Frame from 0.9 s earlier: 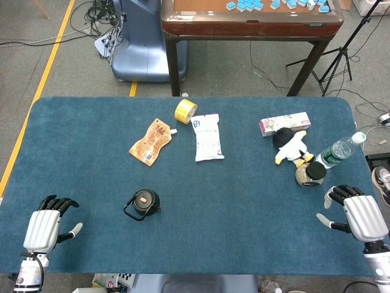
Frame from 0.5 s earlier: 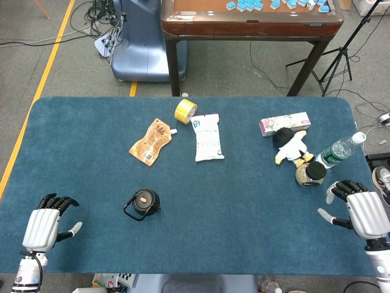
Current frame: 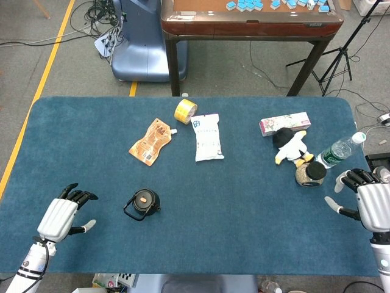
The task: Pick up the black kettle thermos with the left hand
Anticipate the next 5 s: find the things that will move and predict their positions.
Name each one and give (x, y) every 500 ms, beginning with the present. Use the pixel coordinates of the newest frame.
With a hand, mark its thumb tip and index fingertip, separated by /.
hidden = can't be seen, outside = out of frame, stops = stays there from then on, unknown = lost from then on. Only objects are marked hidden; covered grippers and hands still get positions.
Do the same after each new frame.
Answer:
left robot hand: (95, 221)/(97, 198) (121, 228)/(130, 203) (134, 227)/(144, 208) (136, 228)/(145, 210) (134, 226)/(143, 212) (131, 230)/(140, 215) (133, 233)/(141, 216) (136, 235)/(143, 218) (141, 235)/(144, 219) (151, 231)/(142, 214) (153, 219)/(140, 210)
right robot hand: (325, 198)/(337, 191) (329, 198)/(339, 191) (333, 200)/(344, 193) (336, 202)/(347, 195) (336, 202)/(347, 196) (336, 203)/(347, 197) (338, 204)/(349, 198) (338, 205)/(349, 198) (339, 205)/(350, 199) stops

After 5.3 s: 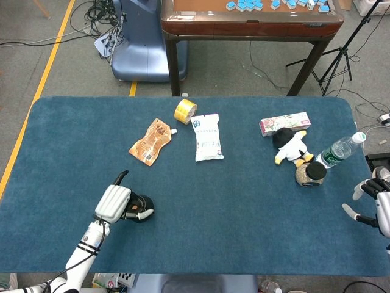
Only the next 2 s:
black kettle thermos: (139, 208) (133, 202) (130, 197) (128, 196) (126, 195)
left robot hand: (152, 211)/(138, 207) (146, 198)/(133, 197) (138, 189)/(129, 193) (136, 189)/(127, 192) (135, 189)/(126, 191)

